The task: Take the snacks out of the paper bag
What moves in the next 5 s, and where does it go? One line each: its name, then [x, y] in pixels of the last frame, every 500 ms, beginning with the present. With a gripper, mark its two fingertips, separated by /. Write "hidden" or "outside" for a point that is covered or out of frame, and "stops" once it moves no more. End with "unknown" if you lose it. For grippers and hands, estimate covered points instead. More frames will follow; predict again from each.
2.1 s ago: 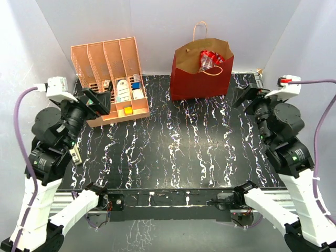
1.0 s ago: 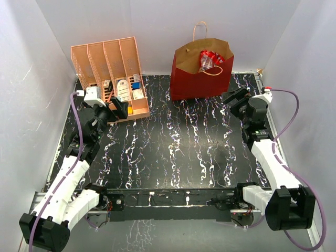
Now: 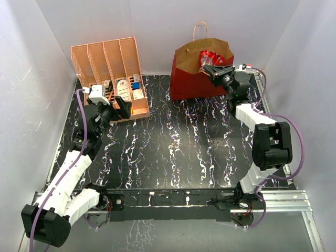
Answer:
red paper bag: [201, 71] [199, 74] [193, 92] [191, 108] [197, 121] [201, 129] [202, 130] [187, 133] [157, 139] [139, 142] [147, 143]
large red snack bag: [209, 67] [209, 71] [205, 91] [201, 108] [203, 118] [204, 123] [205, 124] [188, 125] [153, 128] [134, 129] [138, 131]
small blue and silver snack packet: hidden hidden [183, 103] [180, 121] [186, 134] [191, 142] [192, 144] [192, 144] hidden hidden hidden
robot's left gripper: [111, 102]/[130, 102] [111, 103]/[130, 102] [114, 104]/[132, 103] [125, 104]/[142, 105] [158, 102]/[171, 101] [167, 89]/[184, 88] [180, 89]/[185, 88] [175, 90]/[175, 89] [140, 101]/[141, 101] [122, 106]/[123, 106] [136, 110]/[136, 110]
robot's right gripper: [206, 66]/[206, 67] [202, 74]/[202, 75] [181, 108]/[182, 109] [207, 127]/[208, 128] [231, 120]/[234, 122] [227, 117]/[241, 123] [227, 117]/[242, 122] [219, 120]/[233, 120] [184, 128]/[190, 122] [168, 133]/[172, 129] [172, 137]/[180, 132]

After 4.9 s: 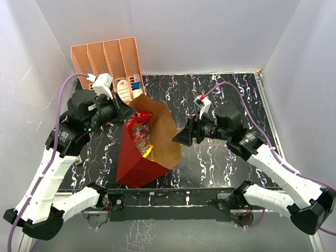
red paper bag: [147, 143] [148, 142] [147, 142] [146, 141] [145, 139] [157, 139] [158, 140] [159, 140] [159, 140] [158, 140] [149, 137]
large red snack bag: [139, 131] [137, 130] [136, 130] [139, 127] [142, 125] [148, 130] [149, 131] [150, 131] [150, 131] [149, 131] [148, 126]
small blue and silver snack packet: hidden hidden hidden hidden [129, 148] [144, 154] [148, 155] hidden [150, 154] [150, 154] [136, 149]
robot's left gripper: [135, 110]/[136, 110] [131, 108]/[132, 107] [128, 106]/[129, 106] [128, 88]/[128, 88] [142, 112]/[142, 112] [146, 112]/[146, 112] [140, 109]/[140, 109] [139, 107]/[139, 107] [139, 107]/[139, 107] [138, 108]/[138, 108] [124, 99]/[125, 99]
robot's right gripper: [172, 138]/[180, 133] [179, 127]/[194, 122] [180, 132]/[183, 131] [151, 139]/[153, 138] [166, 151]/[173, 149] [185, 136]/[203, 132] [175, 132]/[194, 130] [175, 119]/[192, 125] [172, 126]/[191, 126] [185, 118]/[207, 115] [170, 109]/[191, 102]

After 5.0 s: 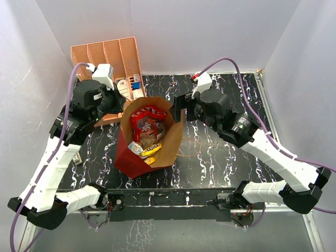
red paper bag: [149, 137] [151, 141] [151, 143] [150, 142] [143, 139] [137, 140] [139, 143] [141, 145] [137, 143] [134, 141] [133, 140]
large red snack bag: [148, 126] [149, 128] [150, 127] [149, 127] [142, 126] [135, 125] [141, 131] [145, 136] [139, 130] [146, 117] [170, 101]
small blue and silver snack packet: [135, 149] [135, 150] [138, 150] [138, 150] [133, 149] hidden [126, 155] stops
robot's left gripper: [124, 98]/[124, 99] [139, 105]/[139, 105] [149, 108]/[149, 108] [144, 106]/[144, 106] [125, 101]/[125, 101] [122, 98]/[123, 98] [137, 119]/[137, 119] [130, 114]/[130, 114] [130, 110]/[131, 110] [125, 107]/[126, 107] [122, 109]/[123, 109]
robot's right gripper: [170, 109]/[190, 102] [157, 127]/[171, 116] [145, 133]/[161, 127] [138, 125]/[152, 121] [139, 121]/[140, 120] [130, 119]/[131, 119] [139, 126]/[140, 125] [145, 128]/[146, 128] [138, 123]/[139, 122] [137, 109]/[138, 109] [170, 86]/[172, 85]

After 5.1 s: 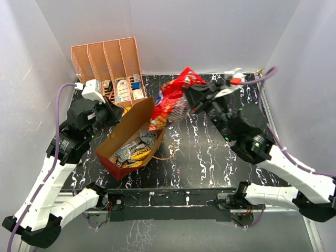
red paper bag: [132, 140] [135, 141] [138, 142] [140, 143] [142, 145] [143, 146] [145, 148] [146, 149] [147, 150] [147, 151] [146, 153]
large red snack bag: [175, 98] [203, 102] [217, 108] [227, 112] [228, 111] stops
small blue and silver snack packet: [124, 153] [124, 154] [124, 154] [125, 155] [125, 155] [126, 156] [127, 156] [130, 156] [134, 156] [136, 156] hidden
robot's left gripper: [122, 109]/[123, 109] [123, 107]/[123, 107] [122, 107]/[122, 107] [125, 106]/[125, 106] [131, 109]/[131, 110] [133, 109]/[134, 110] [138, 111]/[138, 111] [144, 112]/[145, 112] [147, 114]/[148, 115] [147, 102]/[148, 102] [146, 111]/[147, 111]
robot's right gripper: [182, 83]/[184, 83] [215, 101]/[216, 101] [227, 108]/[228, 108] [232, 95]/[233, 96] [207, 97]/[217, 106] [176, 120]/[188, 124] [189, 116]/[204, 107] [178, 122]/[187, 111] [154, 161]/[157, 147] [143, 174]/[147, 161] [123, 167]/[130, 154]

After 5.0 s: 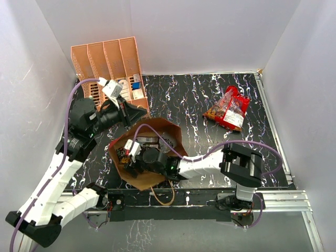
red paper bag: [146, 153] [147, 159] [147, 158] [147, 158] [147, 157] [145, 154] [143, 151] [145, 151] [148, 156] [146, 163] [141, 164]
small blue and silver snack packet: hidden [135, 150] hidden hidden hidden hidden [155, 149] [181, 116] hidden hidden [214, 134]
robot's left gripper: [146, 111]/[147, 111] [148, 127]/[148, 127] [148, 127]/[148, 127] [147, 127]/[147, 128] [144, 127]/[144, 127] [142, 123]/[142, 124] [139, 121]/[139, 121] [137, 120]/[137, 120] [144, 125]/[145, 125] [145, 131]/[145, 131] [143, 129]/[143, 129]
robot's right gripper: [123, 167]/[130, 154] [138, 168]/[146, 153] [135, 160]/[147, 145] [127, 153]/[140, 139] [131, 150]/[133, 146] [133, 152]/[136, 149] [152, 158]/[154, 154] [176, 123]/[180, 120] [211, 111]/[215, 111] [206, 129]/[209, 130] [213, 125]/[225, 132]

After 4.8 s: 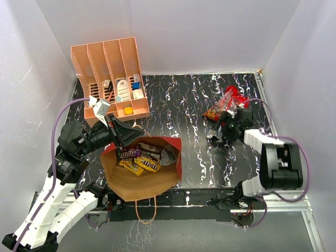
red paper bag: [141, 166] [140, 163] [140, 165] [135, 165] [132, 158] [132, 157] [132, 158] [132, 158] [132, 158] [129, 154] [129, 151]
robot's left gripper: [144, 131]/[144, 131] [141, 126]/[141, 126] [138, 127]/[139, 127] [139, 128]/[139, 129] [134, 132]/[135, 133] [134, 133]/[134, 134] [133, 132]/[133, 133] [135, 133]/[135, 133] [136, 131]/[136, 131] [135, 130]/[136, 130] [131, 133]/[131, 133]
robot's right gripper: [211, 128]/[222, 134] [199, 138]/[211, 142] [187, 169]/[193, 172] [168, 166]/[174, 170] [160, 135]/[166, 139] [183, 129]/[193, 129] [160, 165]/[162, 144] [139, 177]/[141, 159] [129, 169]/[133, 152] [123, 156]/[131, 143] [133, 146]/[135, 144]

